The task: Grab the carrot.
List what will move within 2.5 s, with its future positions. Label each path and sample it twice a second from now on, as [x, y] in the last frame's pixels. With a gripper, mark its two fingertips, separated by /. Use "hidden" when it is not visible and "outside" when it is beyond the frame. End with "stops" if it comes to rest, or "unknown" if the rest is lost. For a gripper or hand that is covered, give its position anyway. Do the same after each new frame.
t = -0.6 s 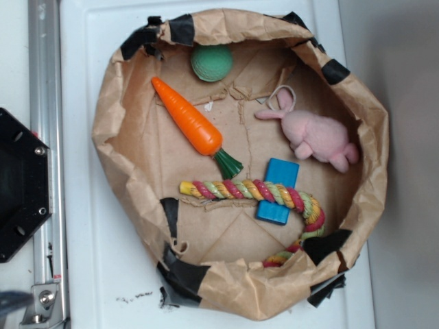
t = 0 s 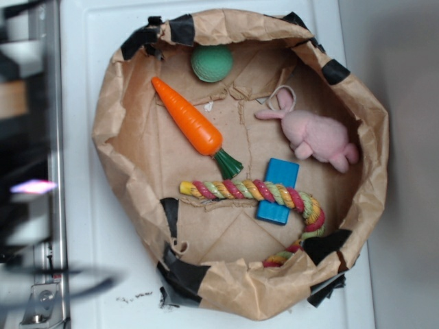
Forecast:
orange toy carrot: [198, 127] [198, 127] [198, 127] [202, 117] [204, 113] [209, 111]
black robot gripper: outside [195, 164]/[237, 118] [203, 169]/[244, 123] [216, 154]/[238, 128] [220, 147]/[237, 128] [228, 149]/[245, 129]

